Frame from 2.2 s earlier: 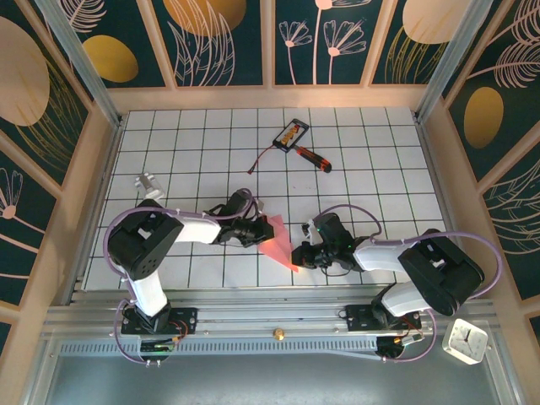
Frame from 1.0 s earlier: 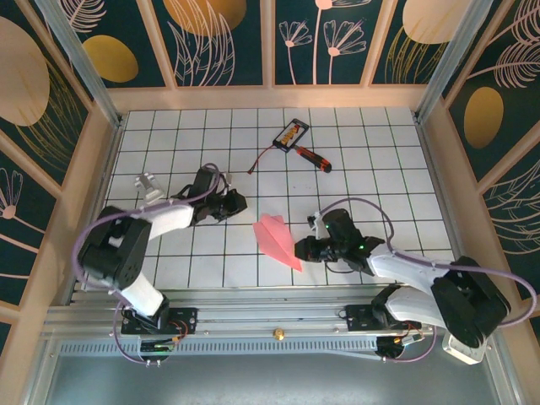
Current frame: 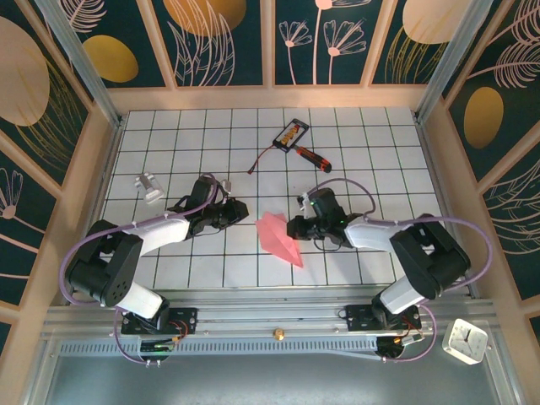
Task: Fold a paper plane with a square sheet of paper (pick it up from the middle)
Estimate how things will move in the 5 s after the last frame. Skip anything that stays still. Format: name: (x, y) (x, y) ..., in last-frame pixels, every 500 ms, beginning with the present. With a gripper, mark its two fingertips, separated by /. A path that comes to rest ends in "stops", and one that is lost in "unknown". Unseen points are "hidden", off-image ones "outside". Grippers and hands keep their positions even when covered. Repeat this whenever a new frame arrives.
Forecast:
pink folded paper: (278, 237) (316, 210) (287, 233) (317, 203) (299, 212) (280, 221) (270, 226) (269, 224) (280, 226) (283, 228) (283, 229)
robot's left gripper: (245, 214)/(248, 212) (236, 204)/(240, 202) (214, 200)/(219, 197) (216, 202)/(221, 199) (213, 204)/(218, 201) (203, 198)/(210, 194) (254, 227)/(260, 225) (262, 237)/(262, 236) (271, 239)/(272, 239) stops
robot's right gripper: (287, 230)/(287, 231) (311, 194)/(311, 194) (281, 227)/(281, 227) (310, 198)/(311, 198) (313, 214)/(313, 214) (251, 226)/(257, 223) (290, 219)/(298, 219) (293, 222)/(301, 223) (299, 227)/(307, 230) (296, 233)/(303, 236) (296, 231)/(297, 231)

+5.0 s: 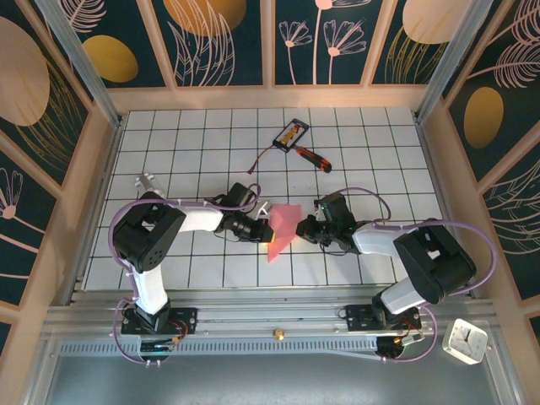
pink folded paper: (283, 229) (283, 223) (284, 222) (285, 222) (286, 222) (288, 226) (290, 237) (290, 238) (289, 237) stops
robot's left gripper: (272, 240)/(273, 240) (273, 235)/(282, 239) (272, 238)/(284, 246) (276, 236)/(283, 241) (276, 237)/(280, 240) (278, 243)/(278, 243) (287, 250)/(287, 251) (286, 248)/(286, 249) (283, 250)/(284, 250) (279, 248)/(285, 253) (278, 243)/(284, 250)
robot's right gripper: (296, 231)/(297, 231) (293, 226)/(293, 226) (294, 228)/(294, 228) (293, 229)/(294, 229) (291, 229)/(291, 229) (293, 227)/(296, 231) (299, 204)/(304, 207) (299, 219)/(312, 226) (296, 227)/(300, 229) stops

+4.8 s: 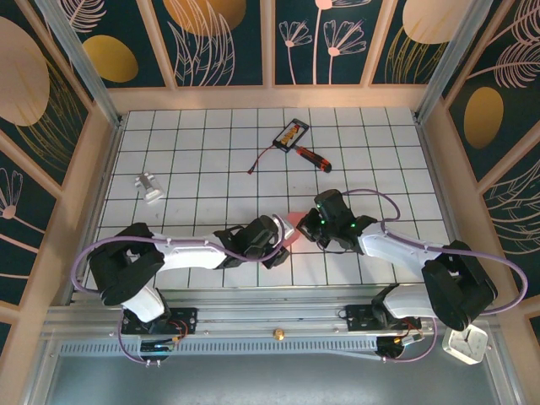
pink folded paper: (289, 234) (289, 234) (289, 235) (291, 237) (292, 240) (294, 243) (292, 245) stops
robot's left gripper: (278, 243)/(286, 252) (278, 244)/(281, 248) (278, 243)/(282, 247) (283, 248)/(283, 248) (292, 256)/(292, 256) (289, 258)/(289, 258) stops
robot's right gripper: (299, 228)/(299, 229) (298, 228)/(299, 228) (300, 229)/(300, 230) (300, 228)/(302, 230) (309, 214)/(315, 218) (304, 219)/(310, 221) (303, 223)/(308, 226) (300, 229)/(305, 230) (295, 233)/(300, 234) (290, 238)/(293, 239) (290, 239)/(293, 239)

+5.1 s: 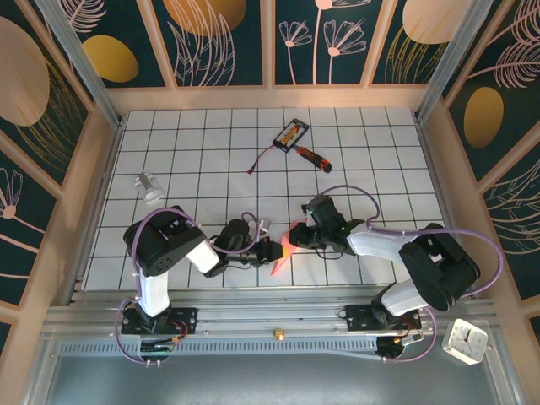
robot's left gripper: (287, 254)/(287, 254) (286, 254)/(287, 254) (287, 254)/(287, 254) (287, 255)/(287, 254) (286, 254)/(286, 254) (278, 254)/(283, 252) (286, 251)/(288, 250) (288, 254)/(288, 254) (285, 257)/(285, 256) (284, 253)/(287, 253) (293, 257)/(297, 258)

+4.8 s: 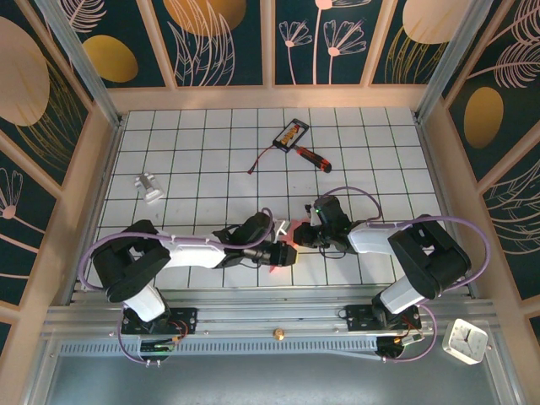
robot's left gripper: (293, 258)/(297, 258) (288, 258)/(291, 258) (286, 259)/(288, 259) (284, 261)/(285, 261) (279, 267)/(280, 267) (270, 281)/(271, 281) (293, 257)/(294, 257) (281, 259)/(281, 259) stops
robot's right gripper: (294, 239)/(296, 239) (294, 239)/(296, 239) (294, 239)/(296, 239) (294, 239)/(296, 239) (294, 238)/(295, 239) (294, 239)/(295, 239) (294, 239)/(295, 239) (293, 238)/(295, 238) (291, 233)/(293, 234) (285, 250)/(286, 250) (289, 248)/(289, 248)

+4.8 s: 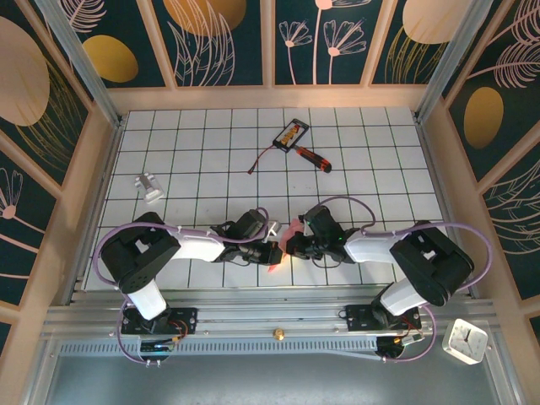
pink folded paper: (289, 241) (290, 240) (291, 239) (291, 238) (291, 238) (291, 238) (287, 233) (263, 207) (267, 224) (276, 226) (275, 226)
robot's left gripper: (281, 259)/(281, 259) (282, 258)/(282, 258) (282, 258)/(282, 258) (279, 258)/(281, 258) (268, 240)/(276, 239) (279, 244)/(286, 243) (286, 246)/(289, 245) (262, 214)/(263, 214) (269, 235)/(278, 236) (273, 231)/(286, 231) (238, 221)/(251, 217)
robot's right gripper: (287, 250)/(288, 250) (294, 243)/(294, 243) (308, 228)/(308, 228) (329, 207)/(329, 207) (301, 234)/(304, 235) (305, 238)/(307, 239) (305, 240)/(307, 240) (319, 223)/(322, 225) (325, 219)/(330, 222) (298, 221)/(305, 224) (271, 217)/(283, 217)

